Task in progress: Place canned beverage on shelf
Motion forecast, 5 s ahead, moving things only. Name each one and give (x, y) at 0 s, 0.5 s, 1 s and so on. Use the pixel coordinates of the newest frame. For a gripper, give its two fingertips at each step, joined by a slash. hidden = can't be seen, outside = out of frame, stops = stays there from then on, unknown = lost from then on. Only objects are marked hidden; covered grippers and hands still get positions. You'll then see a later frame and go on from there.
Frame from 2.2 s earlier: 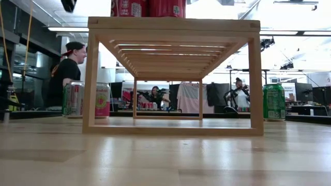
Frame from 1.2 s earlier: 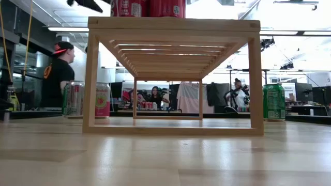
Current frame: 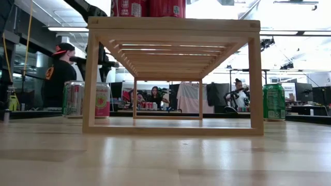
robot's left gripper: (85, 82)/(98, 84) (84, 88)/(97, 90) (86, 88)/(92, 88) (98, 64)/(104, 63) (120, 10)/(124, 6) outside outside outside (143, 14)/(143, 8) (147, 5)/outside outside

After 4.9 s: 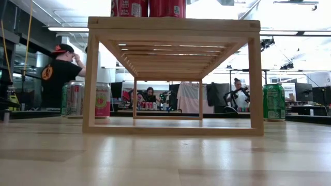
robot's left gripper: outside outside (151, 8)/(140, 5) (155, 16)/(144, 13) (159, 17)/(155, 15) (148, 20)/(151, 16) (145, 19)/(148, 14) (147, 17)/(150, 9) (147, 4)/(137, 2) (159, 18)/(145, 18) (160, 22)/(151, 22)

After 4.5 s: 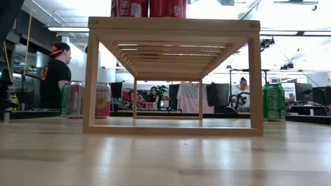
robot's left gripper: (159, 18)/(145, 18) (160, 22)/(151, 22) (148, 23)/(149, 20) (147, 19)/(150, 14) (150, 17)/(153, 9) outside (123, 8)/(124, 8) (132, 24)/(132, 24) (147, 26)/(147, 26) (151, 25)/(151, 25) (147, 0)/(147, 0)

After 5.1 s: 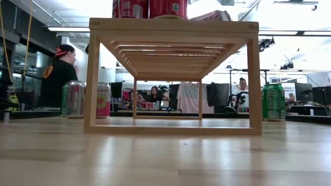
red soda can: (209, 23) (216, 24) (223, 26) (227, 17) (225, 1) (223, 1) hidden hidden hidden (197, 11) hidden
robot's right gripper: outside (211, 12)/(214, 30) (212, 42)/(217, 51) (236, 20)/(235, 29) outside outside outside outside outside outside outside

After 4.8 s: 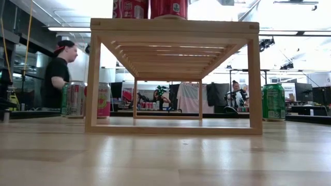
red soda can: hidden (127, 104) (122, 107) (116, 108) (114, 108) (114, 108) (114, 108) (114, 109) (115, 109) stops
silver soda can: (76, 100) (74, 100) (74, 100) (73, 100) (73, 100) (73, 100) (73, 100) (72, 100) (70, 100) stops
pink and white can: (100, 100) (97, 100) (96, 100) (96, 100) (96, 100) (96, 100) (96, 100) (94, 100) (92, 100) stops
robot's left gripper: outside outside outside outside outside (116, 66)/(123, 65) (120, 83)/(118, 84) (114, 97)/(110, 95) (117, 104)/(113, 105) (115, 104)/(111, 107) (117, 104)/(114, 107)
robot's right gripper: outside outside outside outside outside/(241, 0) (225, 6)/(239, 17) (225, 15)/(237, 22) (227, 17)/(237, 24) (226, 16)/(237, 23) stops

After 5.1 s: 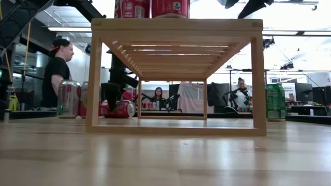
red soda can: (117, 109) (118, 109) (117, 109) (116, 109) (115, 109) (112, 109) (110, 109) hidden hidden hidden hidden
robot's left gripper: (117, 104)/(114, 107) (115, 102)/(115, 102) (120, 94)/(120, 94) (120, 94)/(119, 93) (116, 101)/(113, 100) (117, 110)/(112, 113) (112, 110)/(110, 112) (122, 95)/(121, 98) (131, 61)/(134, 62) outside outside
robot's right gripper: (225, 15)/(236, 23) (225, 15)/(236, 23) (225, 15)/(236, 23) (225, 15)/(236, 23) (225, 15)/(236, 23) (225, 15)/(236, 23) (224, 14)/(235, 22) (224, 14)/(236, 22) (224, 14)/(235, 22) (214, 3)/(223, 11) outside/(215, 4)

